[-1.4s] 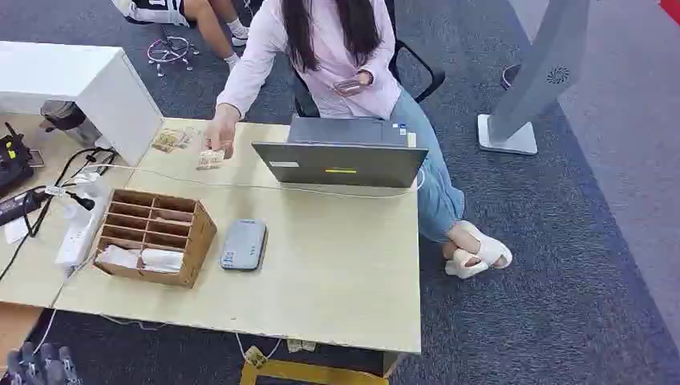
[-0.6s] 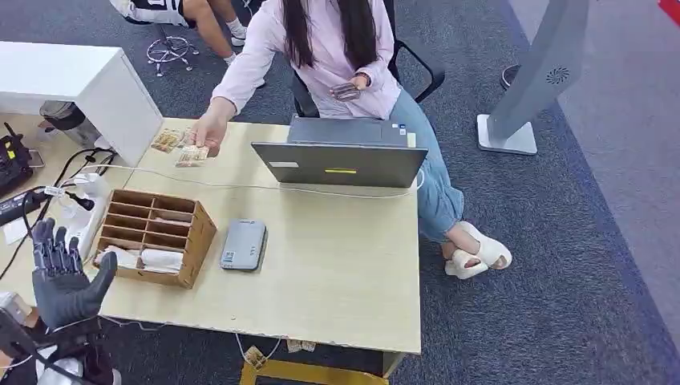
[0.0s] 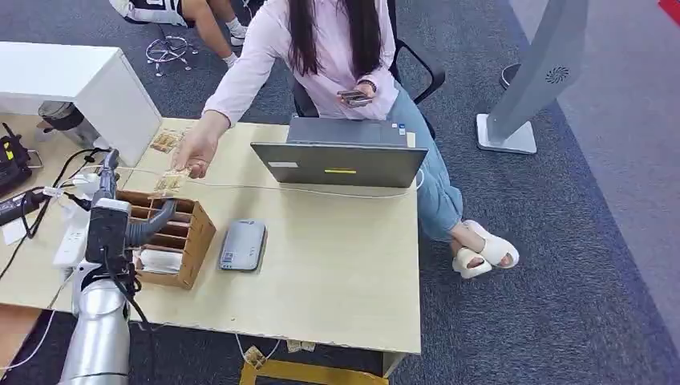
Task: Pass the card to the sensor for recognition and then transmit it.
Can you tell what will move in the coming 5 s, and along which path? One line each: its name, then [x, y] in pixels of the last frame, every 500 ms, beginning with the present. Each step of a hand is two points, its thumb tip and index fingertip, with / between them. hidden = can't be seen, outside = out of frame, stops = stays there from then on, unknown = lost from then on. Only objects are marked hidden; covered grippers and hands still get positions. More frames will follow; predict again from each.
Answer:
small yellow printed card: [170, 183] [158, 168] [147, 153] [135, 138] [141, 138] [166, 173] [180, 192] [186, 199] [188, 203] [192, 212] [201, 212]
dark smartphone: [354, 96] [358, 97] [362, 98] [367, 99] [365, 100] [367, 102] [368, 106] [368, 108] [372, 106] [364, 95] [363, 102]
robot hand: [171, 203]/[115, 151] [162, 184]/[122, 133] [153, 166]/[129, 114] [143, 147]/[136, 96] [132, 139]/[138, 125] [153, 166]/[163, 160] [171, 186]/[181, 183] [178, 193]/[188, 191] [177, 196]/[188, 192] [182, 204]/[191, 201] [191, 201]/[200, 198]
human hand on the left: [192, 173]/[179, 171] [177, 158]/[169, 162] [161, 143]/[159, 152] [146, 128]/[150, 143] [152, 134]/[157, 145] [163, 157]/[170, 166] [166, 170]/[176, 176] [167, 150]/[176, 157] [197, 146]/[202, 152] [199, 149]/[203, 154] [201, 150]/[205, 155]
human hand on the right: [355, 88]/[342, 100] [357, 89]/[345, 100] [360, 89]/[348, 101] [362, 89]/[352, 101] [363, 90]/[352, 101] [365, 91]/[353, 103] [368, 96]/[354, 107] [371, 100]/[355, 109] [377, 100]/[358, 106] [363, 84]/[352, 96] [367, 93]/[352, 104]

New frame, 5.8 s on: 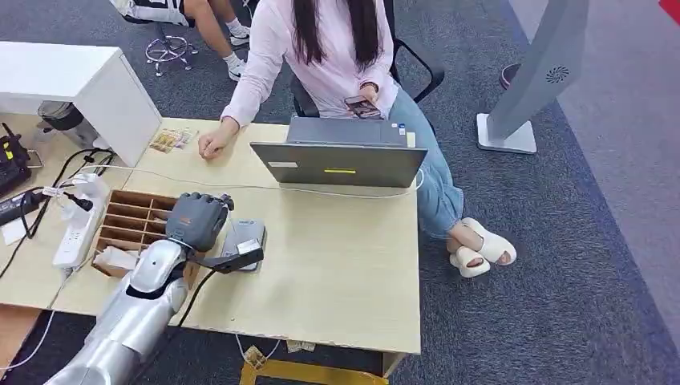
small yellow printed card: [231, 218] [234, 226] [236, 231] hidden hidden hidden hidden [222, 171] stops
robot hand: [224, 208]/[232, 205] [230, 215]/[237, 214] [233, 219]/[239, 218] [221, 181]/[228, 179] [206, 161]/[207, 151] [191, 184]/[177, 156] [177, 207]/[147, 161] [154, 257]/[122, 197] [130, 310]/[112, 246] [129, 307]/[116, 242] [137, 298]/[129, 233]
human hand on the left: [201, 151]/[205, 156] [202, 151]/[206, 156] [202, 151]/[206, 157] [200, 142]/[203, 151] [200, 141]/[201, 151] [204, 154]/[200, 161] [208, 168]/[200, 171] [210, 177]/[200, 177] stops
human hand on the right: [368, 98]/[353, 108] [369, 101]/[354, 110] [371, 104]/[354, 111] [372, 105]/[354, 111] [372, 107]/[356, 112] [373, 110]/[358, 113] [374, 112]/[361, 114] [378, 115]/[367, 115] [386, 118]/[378, 117] [391, 120]/[384, 118] [393, 120]/[385, 119]

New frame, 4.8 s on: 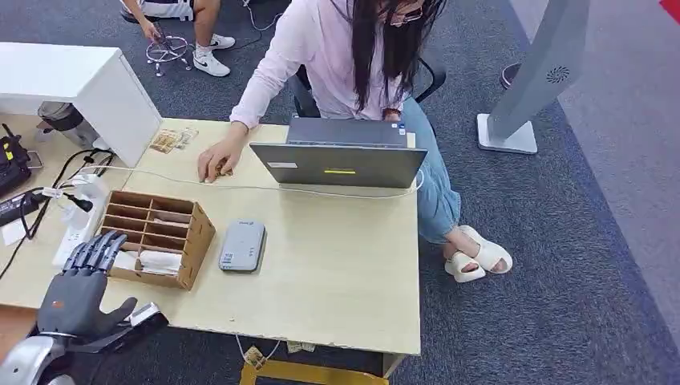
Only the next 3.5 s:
small yellow printed card: [219, 169] [219, 169] [220, 168] [229, 164] stops
thin tan card: hidden hidden hidden hidden hidden [152, 265] [152, 241] [139, 162]
robot hand: [134, 301]/[124, 236] [143, 294]/[137, 229] [147, 294]/[145, 229] [144, 291]/[142, 238] [138, 273]/[142, 262] [136, 263]/[141, 257] [133, 239]/[140, 232] [122, 160]/[129, 152]
human hand on the left: [212, 179]/[202, 180] [212, 179]/[202, 180] [213, 178]/[203, 180] [223, 173]/[210, 174] [226, 173]/[212, 173] [226, 172]/[212, 173] [223, 165]/[210, 169] [175, 135]/[165, 154]

